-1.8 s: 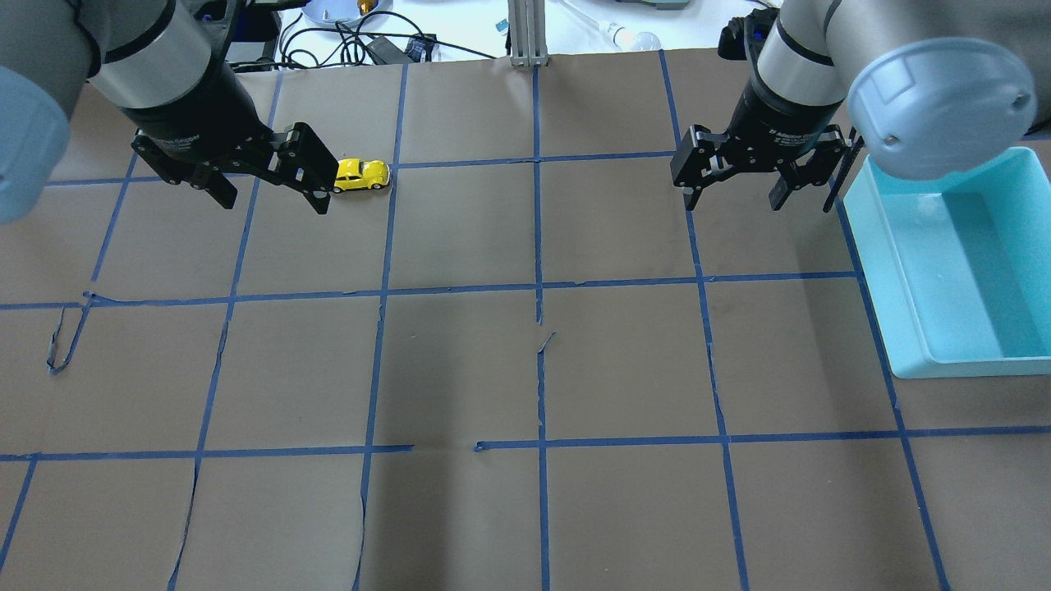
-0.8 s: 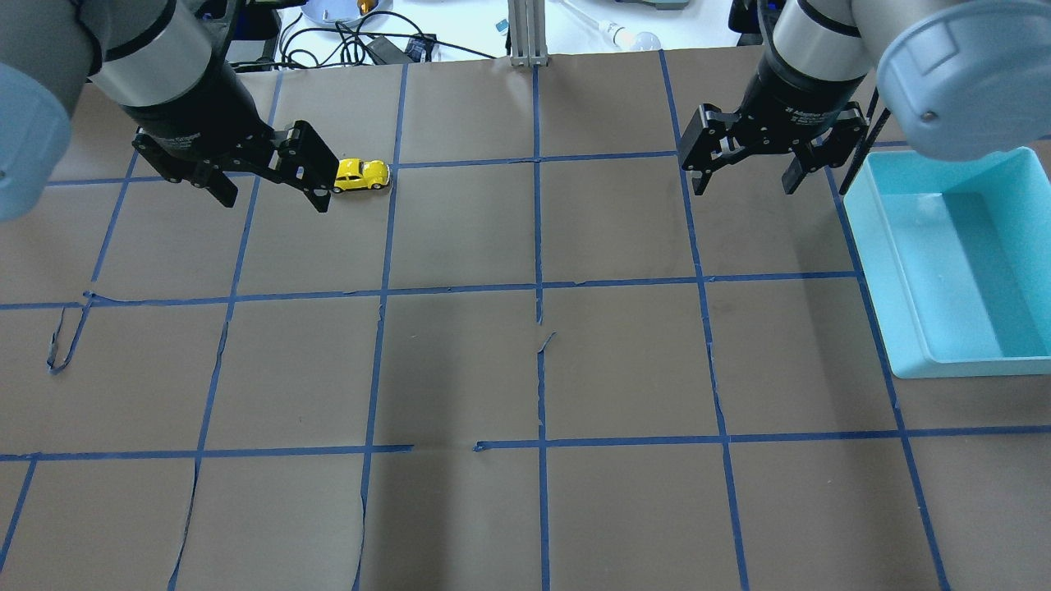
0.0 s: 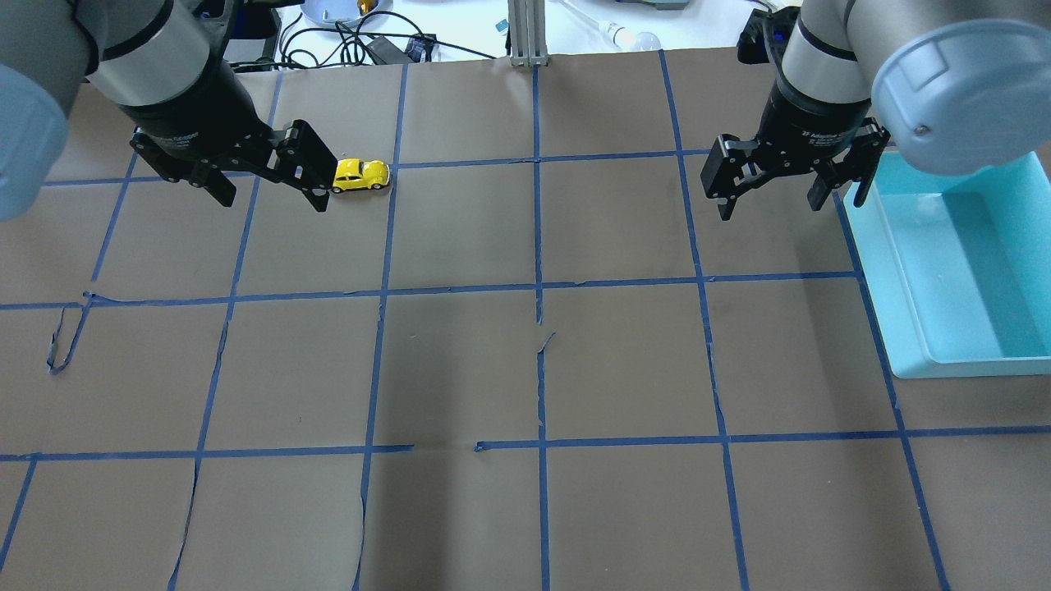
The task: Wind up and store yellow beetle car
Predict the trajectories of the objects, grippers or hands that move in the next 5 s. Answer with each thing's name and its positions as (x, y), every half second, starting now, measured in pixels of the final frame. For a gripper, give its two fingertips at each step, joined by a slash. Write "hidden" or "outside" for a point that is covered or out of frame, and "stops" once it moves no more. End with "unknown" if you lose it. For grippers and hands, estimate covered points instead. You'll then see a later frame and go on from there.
robot's left gripper: (237, 201)/(322, 204) (238, 199)/(322, 202) (256, 156)/(329, 175) (291, 113)/(327, 155) (329, 120)/(330, 165) (346, 135)/(341, 177) (349, 148)/(345, 188) (352, 154)/(348, 189) (353, 156)/(350, 188) (354, 160)/(352, 181) (355, 161)/(353, 179)

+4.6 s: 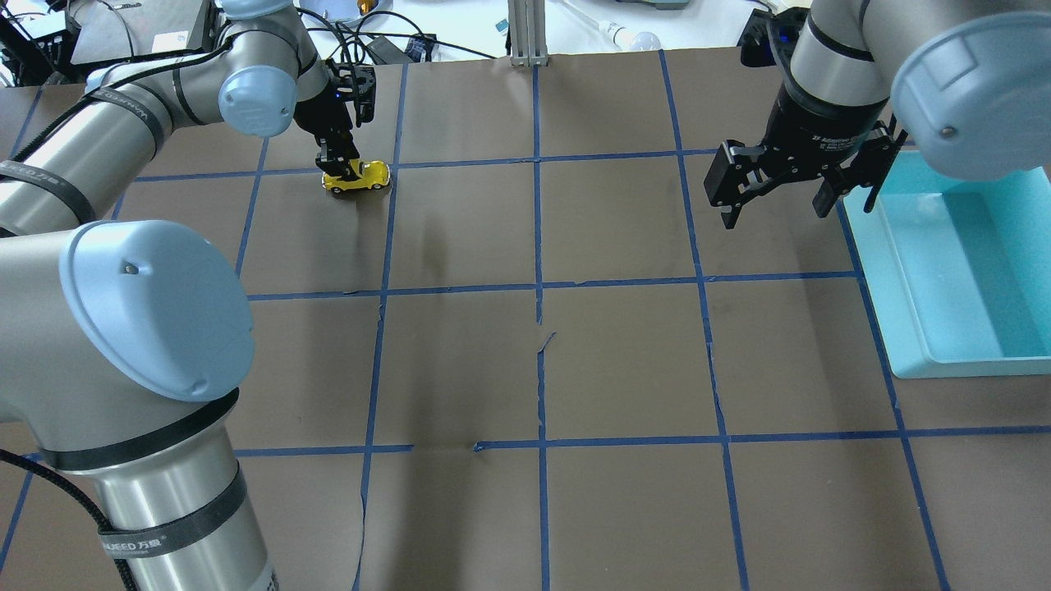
yellow toy beetle car: (356, 176) (356, 174) (356, 173) (355, 173) (352, 174) (347, 174) (343, 174) (338, 174) (333, 174) (328, 174) (322, 175)
robot's left gripper: (354, 159)/(352, 180) (355, 162)/(354, 178) (355, 158)/(353, 175) (355, 161)/(354, 177) (351, 160)/(349, 177) (347, 160)/(346, 177) (344, 161)/(342, 178) (338, 161)/(336, 178) (333, 160)/(331, 177) (325, 160)/(324, 177) (320, 161)/(318, 177)

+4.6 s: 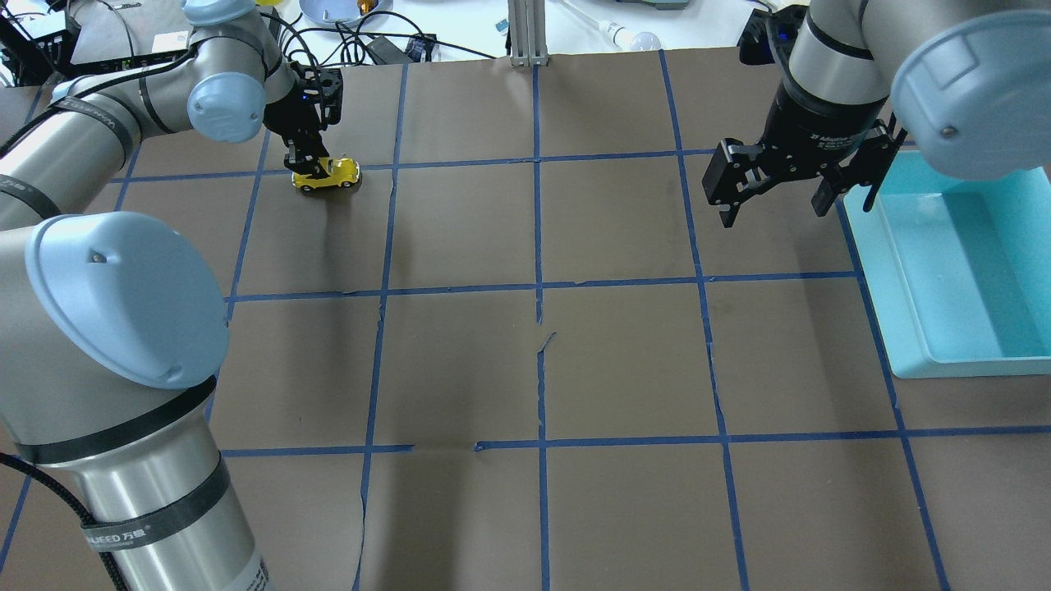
yellow toy beetle car: (327, 174) (322, 175) (316, 175) (311, 176) (306, 178) (301, 179) (309, 178) (369, 174) (465, 168) (564, 162) (590, 161)
robot's left gripper: (324, 160)/(323, 177) (318, 161)/(316, 177) (313, 161)/(310, 178) (310, 162)/(308, 178) (305, 163)/(303, 179) (300, 167)/(298, 184) (300, 164)/(296, 186) (296, 148)/(289, 189) (295, 146)/(288, 187) (300, 141)/(295, 183) (297, 145)/(307, 191)

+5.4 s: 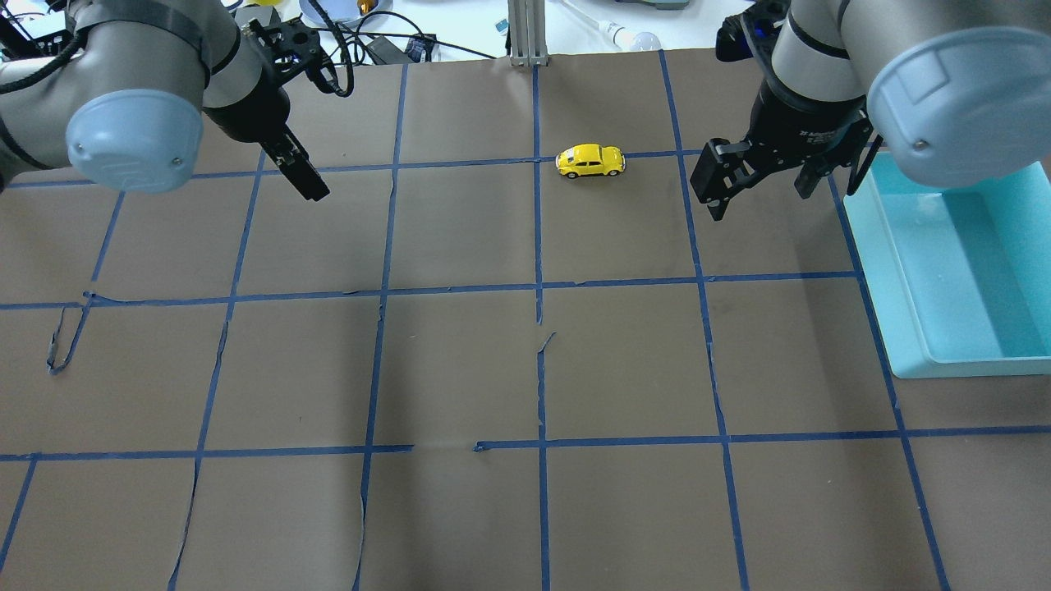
yellow toy beetle car: (590, 161) (590, 161) (590, 161) (590, 161) (590, 161) (590, 161) (590, 161) (597, 157) (649, 142) (798, 137) (927, 187)
robot's left gripper: (289, 148)/(323, 195) (267, 200)/(330, 234) (212, 227)/(297, 236) (212, 229)/(300, 230) (209, 225)/(295, 231) (205, 224)/(291, 230) (200, 219)/(287, 226) stops
robot's right gripper: (717, 212)/(797, 191) (664, 177)/(717, 136) (643, 178)/(669, 125) (614, 178)/(628, 127) (600, 167)/(612, 120) (593, 179)/(604, 135) (589, 181)/(600, 137) (592, 175)/(598, 153) (637, 153)/(643, 130) (800, 142)/(800, 118) (953, 199)/(944, 175)

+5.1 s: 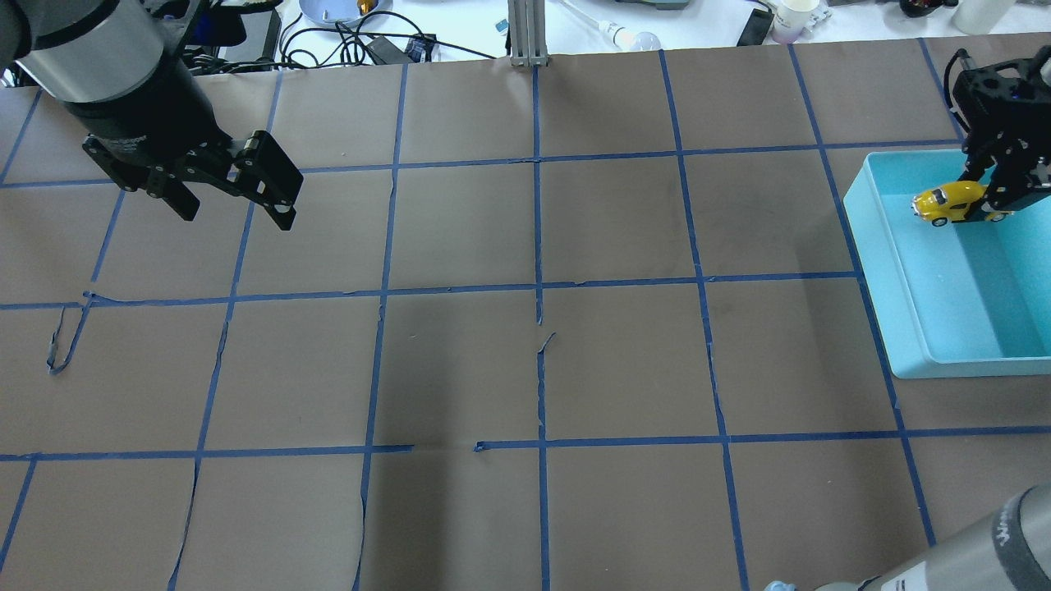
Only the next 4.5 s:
yellow toy beetle car: (961, 204) (958, 246) (950, 263) (945, 266) stops
robot's right gripper: (975, 212)/(964, 187) (981, 257)/(968, 232) (963, 274)/(952, 250) (976, 274)/(953, 226) (1002, 243)/(995, 187) (934, 203)/(973, 157) (777, 187)/(851, 163) (679, 185)/(760, 177) (738, 185)/(824, 186) (755, 180)/(845, 181)

